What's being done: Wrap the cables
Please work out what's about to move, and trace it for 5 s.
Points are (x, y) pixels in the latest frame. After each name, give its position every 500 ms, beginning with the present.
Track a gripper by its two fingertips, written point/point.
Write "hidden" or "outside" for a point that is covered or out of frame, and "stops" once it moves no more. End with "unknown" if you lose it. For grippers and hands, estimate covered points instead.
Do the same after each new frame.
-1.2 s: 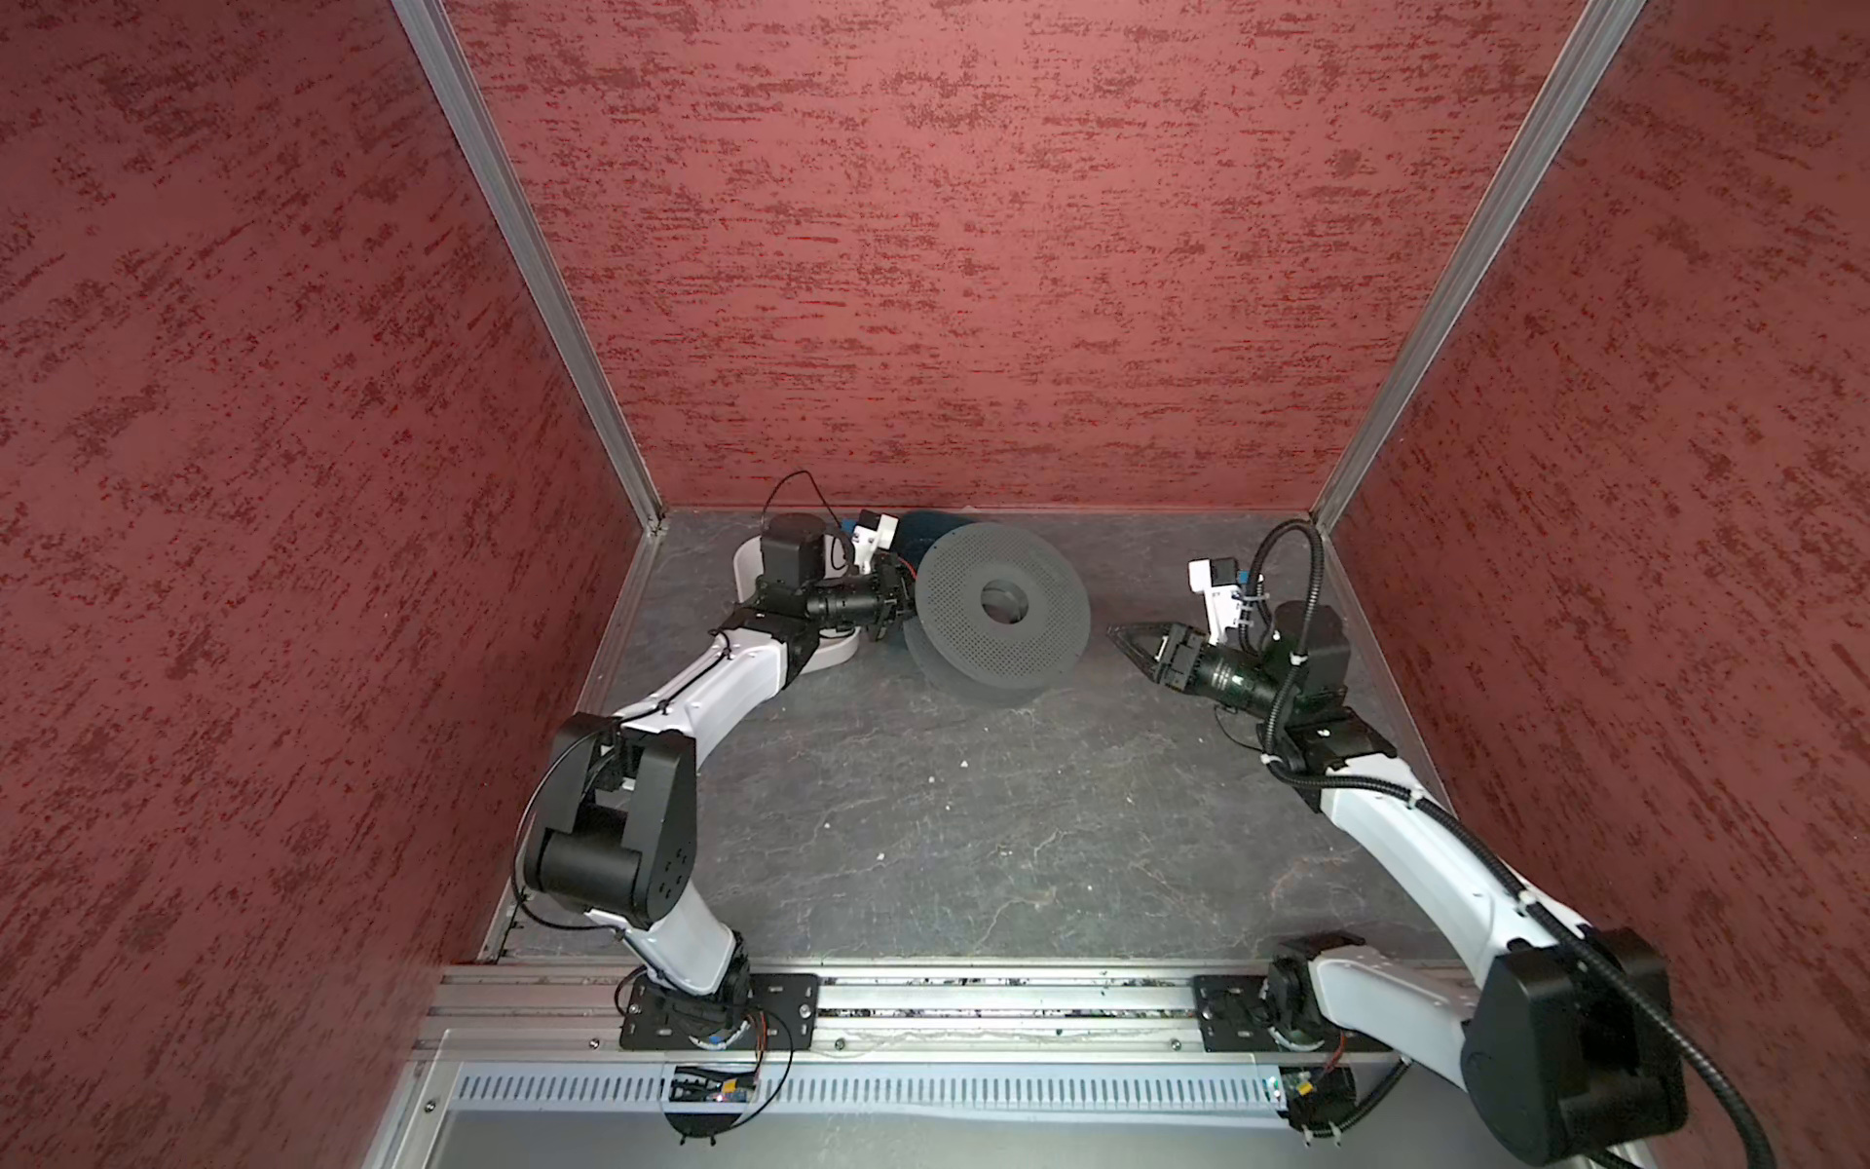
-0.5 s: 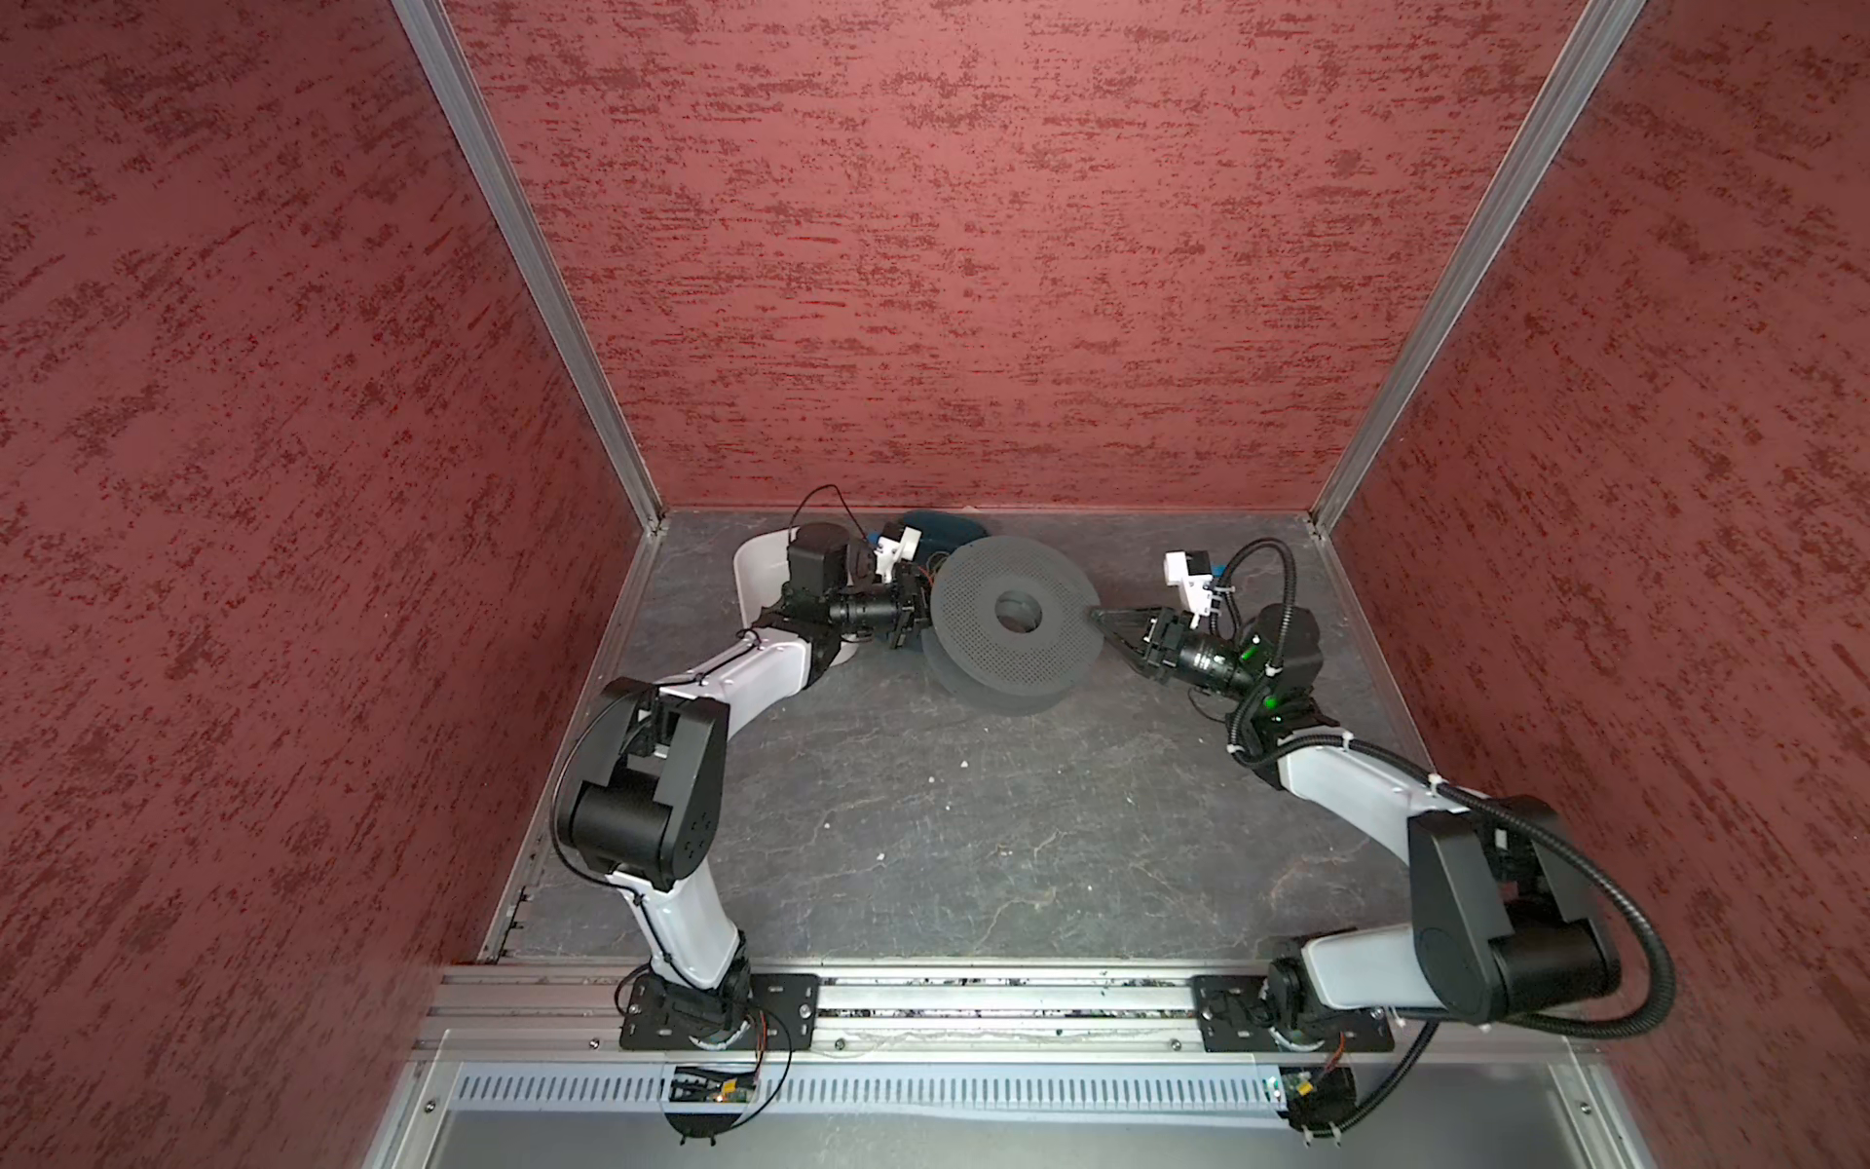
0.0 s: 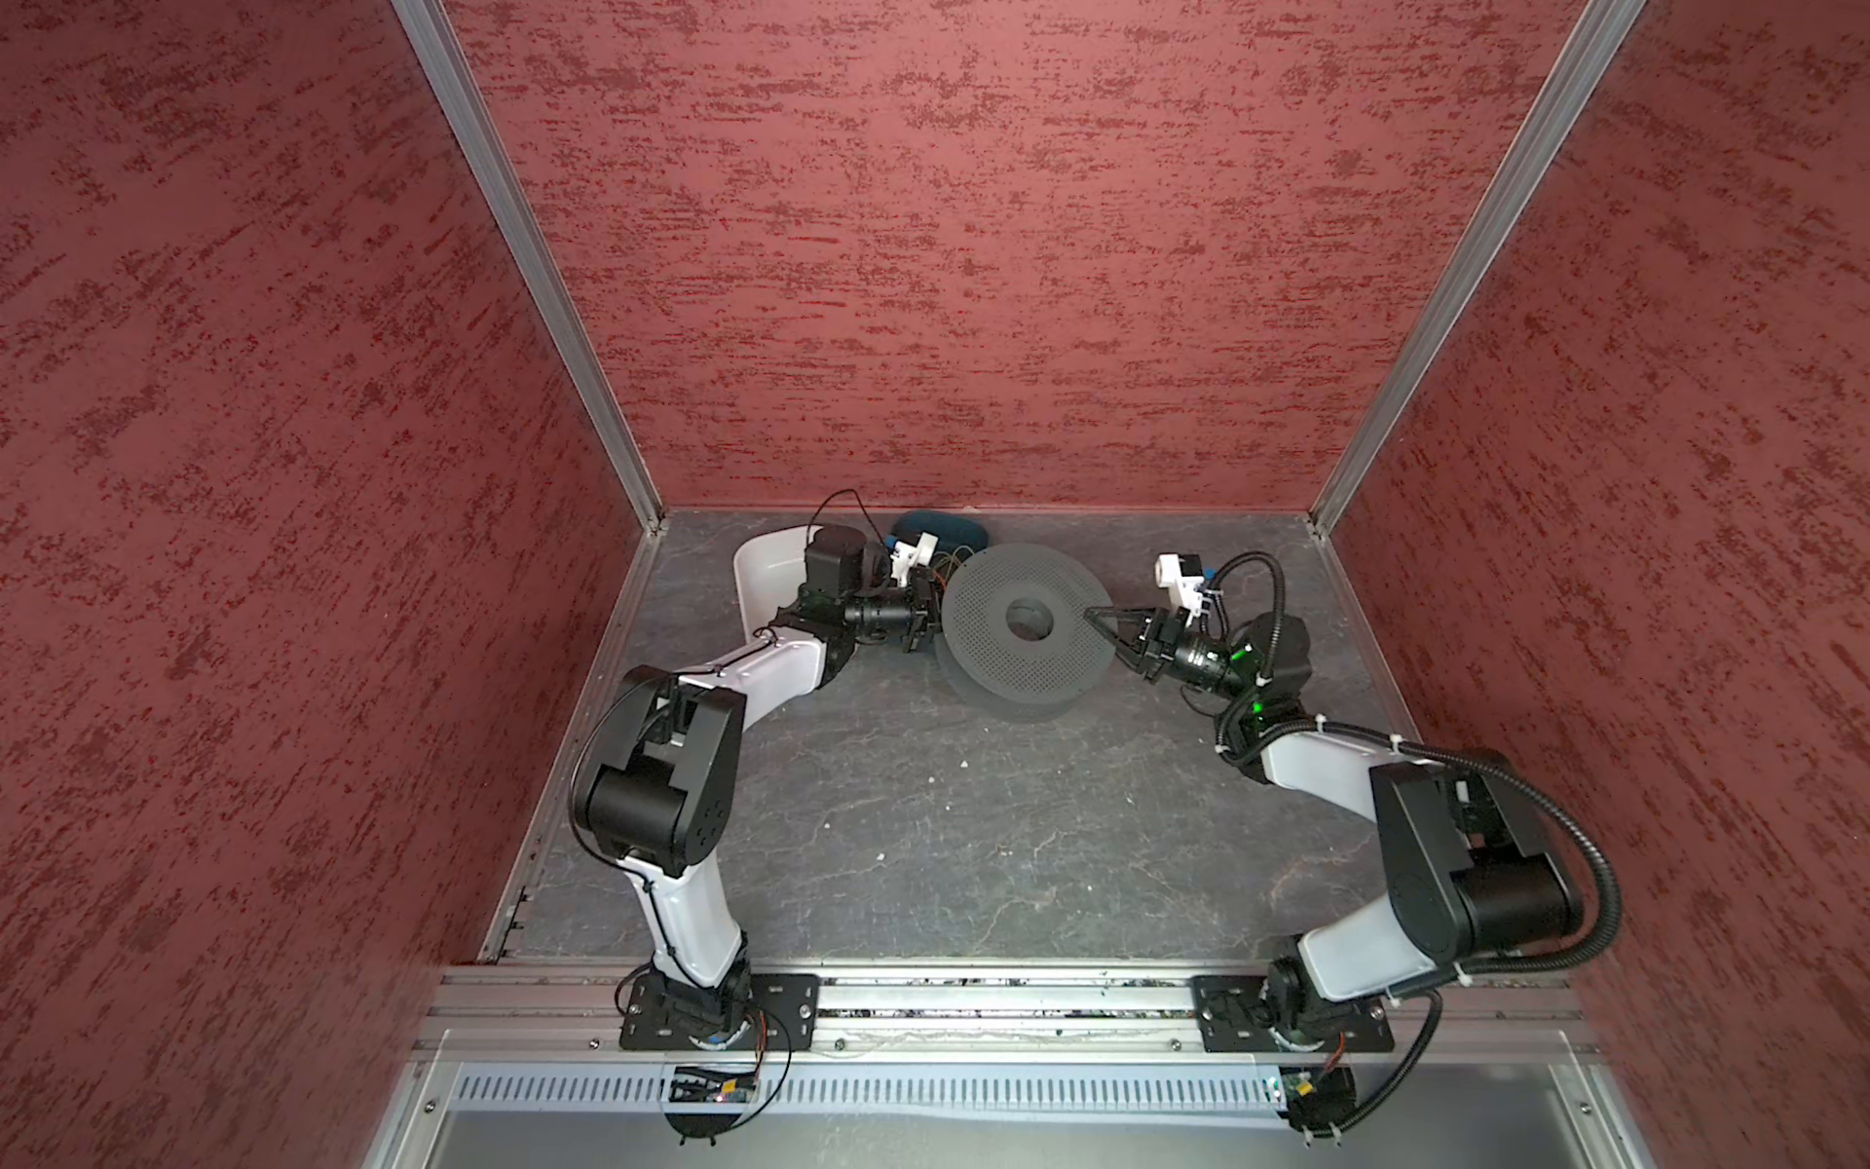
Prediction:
gray cable spool: (1026, 631) (1022, 628) (1023, 628) (1032, 632) (1037, 635) (1033, 641) (1040, 646) (1053, 652) (1066, 662) (1079, 680) (1086, 704)
thin red cable: (944, 582) (940, 580) (941, 580) (949, 584) (952, 589) (950, 596) (954, 612) (963, 637) (988, 677) (1034, 745) (1047, 788)
robot's left gripper: (988, 611)/(989, 609) (986, 609)/(987, 608) (982, 608)/(983, 606) (996, 611)/(997, 610) (999, 614)/(999, 612) (991, 626)/(994, 620) (981, 643)/(988, 631) (977, 654)/(985, 640) (970, 677)/(980, 662) (965, 690)/(976, 674) (963, 690)/(975, 675)
robot's right gripper: (1087, 612)/(1086, 614) (1086, 615)/(1085, 629) (1088, 623)/(1093, 639) (1083, 614)/(1080, 627) (1083, 615)/(1082, 617) (1080, 613)/(1079, 615) (1090, 619)/(1089, 621) (1101, 628)/(1100, 630) (1114, 636)/(1113, 638) (1129, 654)/(1127, 656) (1132, 682)/(1131, 684)

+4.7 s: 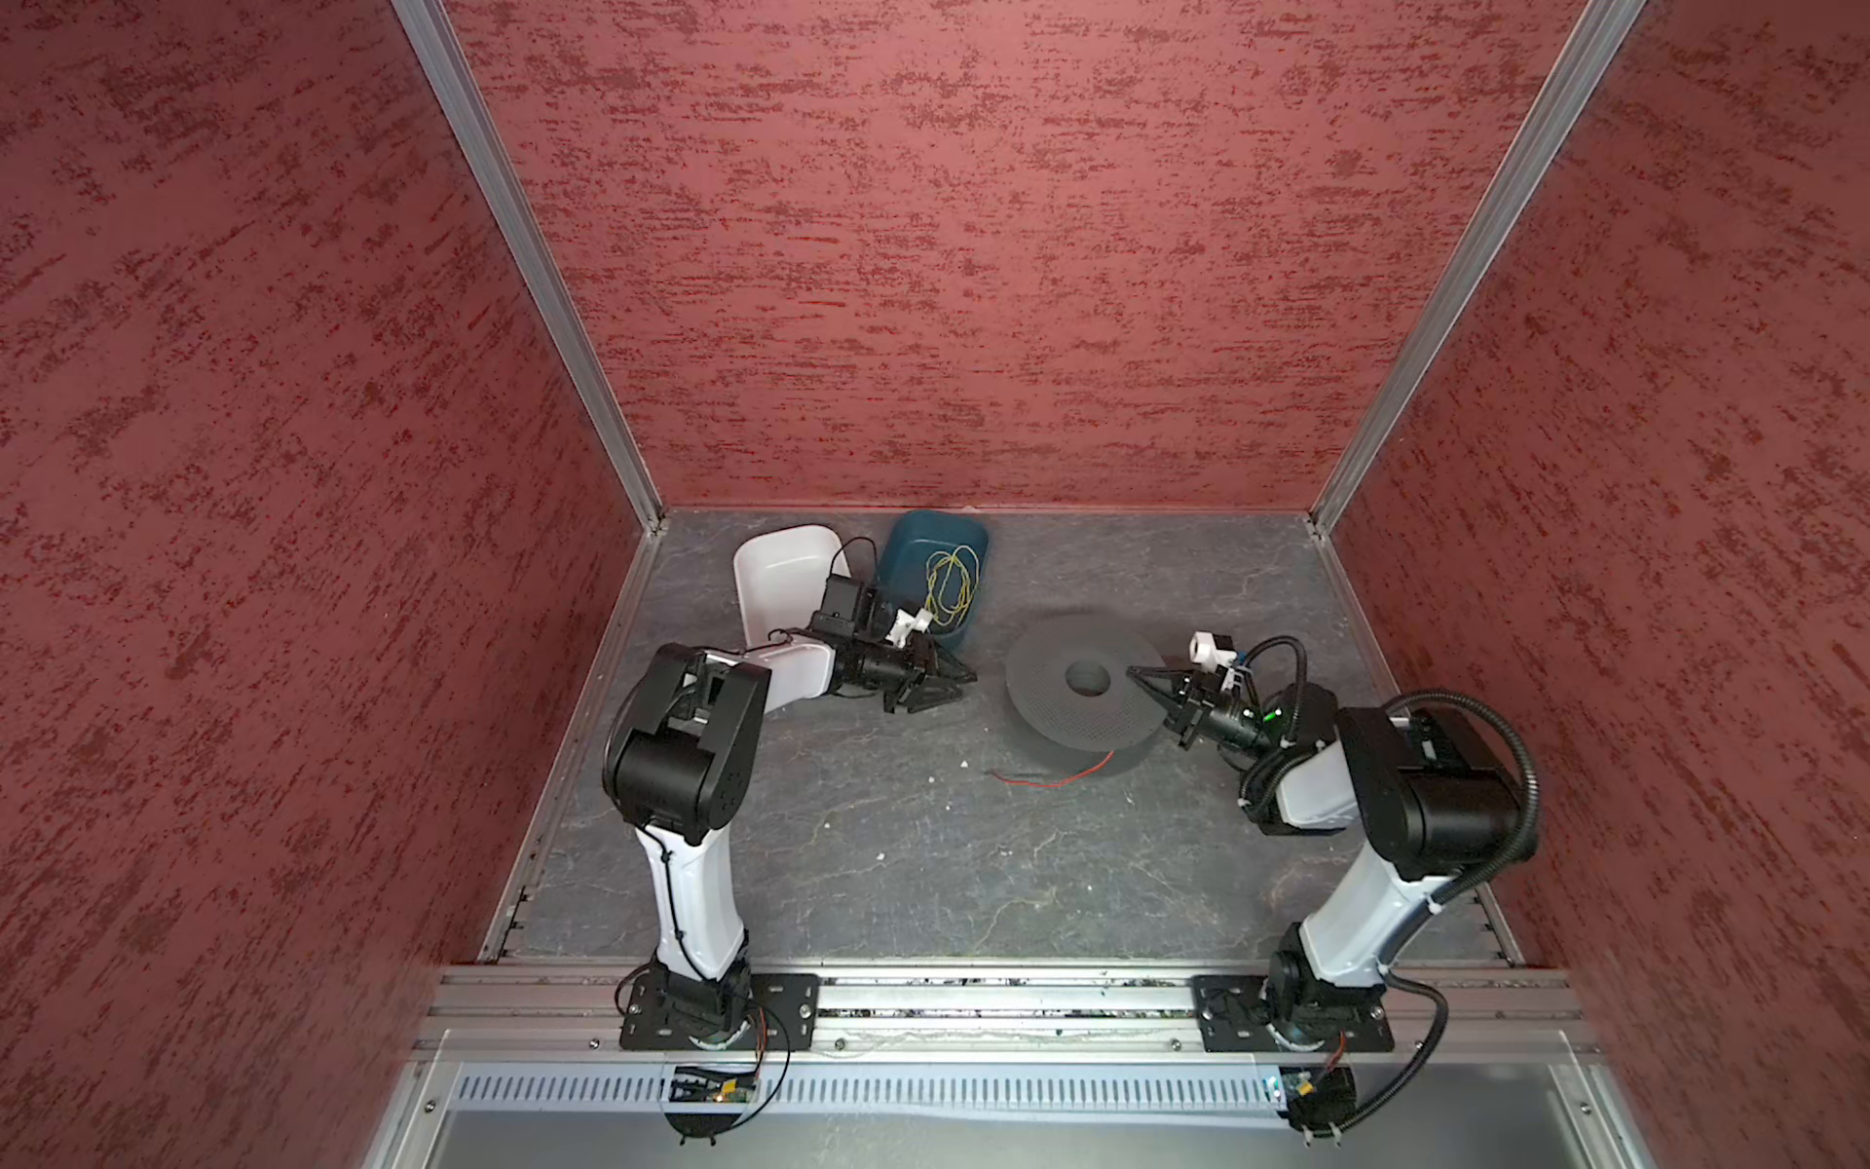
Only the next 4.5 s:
thin red cable: (1055, 777) (1043, 795) (1057, 818) (1148, 842) (1178, 826) (1207, 810) stops
robot's left gripper: (963, 693)/(975, 678) (963, 690)/(976, 676) (959, 704)/(977, 689) (967, 759)/(993, 749) (970, 769)/(998, 761) (960, 726)/(987, 718) (918, 683)/(956, 673) (815, 649)/(877, 633) (751, 670)/(820, 674) (716, 662)/(786, 654)
robot's right gripper: (1132, 667)/(1131, 669) (1133, 690)/(1132, 692) (1134, 701)/(1135, 712) (1143, 688)/(1156, 714) (1157, 699)/(1178, 727) (1178, 724)/(1208, 753) (1183, 714)/(1216, 743) (1200, 681)/(1241, 709) (1244, 641)/(1303, 668) (1239, 674)/(1308, 691)

